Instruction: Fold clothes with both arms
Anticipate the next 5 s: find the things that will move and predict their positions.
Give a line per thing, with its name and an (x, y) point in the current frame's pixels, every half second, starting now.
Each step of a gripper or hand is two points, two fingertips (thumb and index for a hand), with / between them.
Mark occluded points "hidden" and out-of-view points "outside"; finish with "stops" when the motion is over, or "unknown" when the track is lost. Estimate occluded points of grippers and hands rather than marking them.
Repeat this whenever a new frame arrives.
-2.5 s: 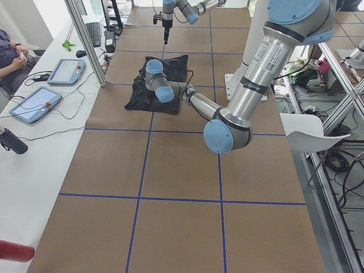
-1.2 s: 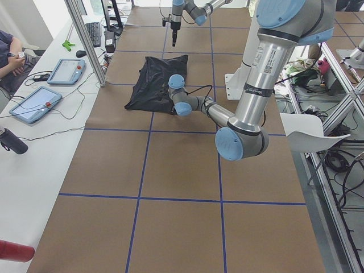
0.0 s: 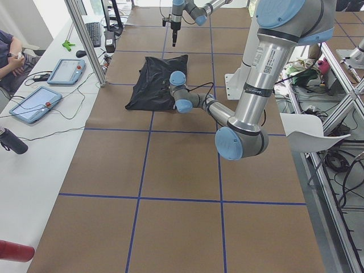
black garment: (158, 84) (151, 86) (144, 88) (139, 91) stops
hand on the right: (13, 55)/(16, 57) (16, 55)/(20, 58) (20, 55)/(24, 58) (19, 52)/(24, 54) (16, 41)/(20, 40) (18, 43)/(22, 44) (19, 48)/(23, 50) (21, 53)/(25, 55) (28, 56)/(32, 57) (35, 59)/(40, 58) (32, 57)/(37, 57)
robot's left gripper: (176, 106)/(176, 106) (150, 112)/(150, 112) (120, 113)/(120, 112) (112, 109)/(115, 105) (118, 112)/(124, 102) (122, 110)/(128, 99) (123, 108)/(128, 96) (123, 108)/(128, 96) (124, 110)/(129, 98) stops
robot's right gripper: (174, 47)/(174, 42) (175, 48)/(175, 43) (176, 49)/(176, 44) (174, 52)/(174, 47) (159, 63)/(160, 58) (149, 69)/(149, 64) (146, 72)/(147, 67) (145, 72)/(145, 70) stops

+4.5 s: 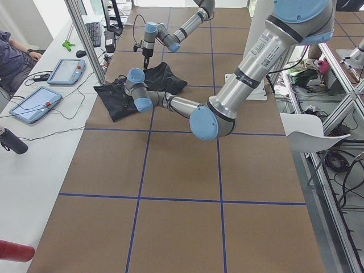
black garment: (139, 91) (140, 90) (141, 89) (145, 88) (154, 87) (158, 87) stops
hand on the right: (36, 59)/(41, 58) (32, 57)/(37, 57) (28, 55)/(33, 56) (25, 53)/(29, 56) (24, 53)/(28, 55) (22, 52)/(26, 55) (23, 52)/(27, 55) (25, 53)/(29, 55) (29, 55)/(34, 56) stops
robot's left gripper: (125, 111)/(130, 99) (125, 111)/(130, 99) (125, 111)/(130, 99) (125, 111)/(130, 100) (126, 112)/(131, 101) (128, 110)/(133, 98) (139, 108)/(143, 96) (164, 108)/(165, 95) (188, 106)/(188, 93) (195, 102)/(193, 89) (197, 100)/(195, 91)
robot's right gripper: (146, 73)/(146, 71) (146, 73)/(147, 71) (147, 72)/(147, 72) (156, 68)/(156, 67) (173, 70)/(173, 69) (176, 70)/(176, 70) (177, 69)/(177, 65) (184, 67)/(185, 61) (187, 67)/(188, 61) stops

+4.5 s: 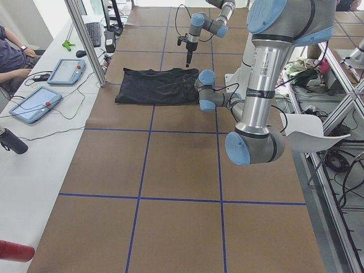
black garment: (158, 87) (158, 87) (158, 87) (158, 87) (158, 87) (158, 87) (158, 87) (158, 87) (165, 85) (172, 82) (175, 80)
robot's left gripper: (195, 101)/(193, 89) (197, 100)/(195, 91) (197, 99)/(196, 94) (197, 96)/(197, 96) (197, 96)/(197, 96) (197, 96)/(197, 96) (197, 96)/(197, 96) (197, 96)/(197, 95) (197, 95)/(197, 95) (203, 90)/(203, 89) (214, 83)/(214, 82)
robot's right gripper: (188, 67)/(188, 61) (188, 67)/(188, 61) (188, 68)/(188, 61) (186, 69)/(186, 63) (181, 74)/(181, 68) (180, 75)/(181, 69) (180, 75)/(181, 71) (180, 74)/(181, 72) (182, 73)/(182, 73) (194, 69)/(194, 68) (203, 64)/(203, 64)

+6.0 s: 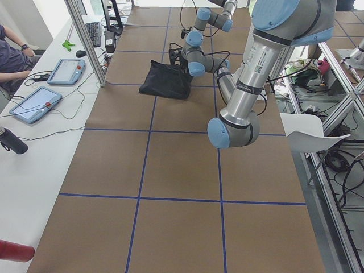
black garment: (167, 80) (164, 80) (160, 80) (156, 80) (155, 80) stops
robot's left gripper: (180, 70)/(180, 70) (160, 70)/(160, 69) (148, 73)/(148, 73) (140, 78)/(140, 78) (136, 84)/(136, 84) (133, 87)/(133, 82) (139, 88)/(140, 77) (141, 92)/(143, 80) stops
robot's right gripper: (188, 61)/(188, 60) (179, 61)/(179, 61) (169, 61)/(169, 61) (163, 63)/(163, 63) (162, 64)/(162, 64) (158, 65)/(159, 63) (157, 63)/(159, 57) (168, 71)/(168, 64) (175, 74)/(174, 65) (173, 73)/(171, 65) (171, 72)/(169, 65)

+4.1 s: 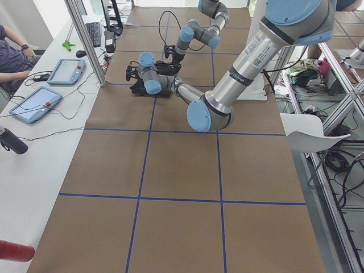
robot's right gripper: (175, 74)/(173, 65) (173, 73)/(171, 65) (171, 72)/(169, 65) (170, 71)/(169, 67) (167, 66)/(167, 66) (162, 62)/(162, 62) (167, 71)/(166, 66) (170, 76)/(167, 67) (168, 75)/(166, 68) (166, 72)/(165, 68) (159, 65)/(159, 65)

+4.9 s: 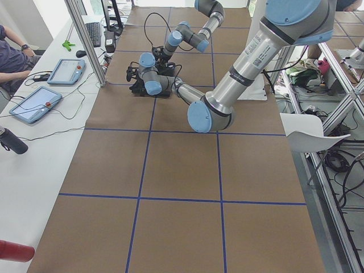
robot's left gripper: (142, 95)/(144, 83) (142, 95)/(144, 83) (143, 95)/(144, 83) (144, 93)/(145, 81) (148, 96)/(152, 85) (147, 118)/(155, 107) (147, 154)/(157, 141) (167, 189)/(172, 171) (182, 207)/(187, 186) stops
robot's right gripper: (160, 66)/(160, 66) (149, 63)/(149, 63) (142, 65)/(140, 60) (140, 57)/(138, 49) (148, 47)/(145, 39) (164, 32)/(161, 25) (180, 17)/(176, 12) (196, 6)/(194, 1) (200, 4)/outside (195, 6)/(195, 1) (195, 6)/(194, 1)

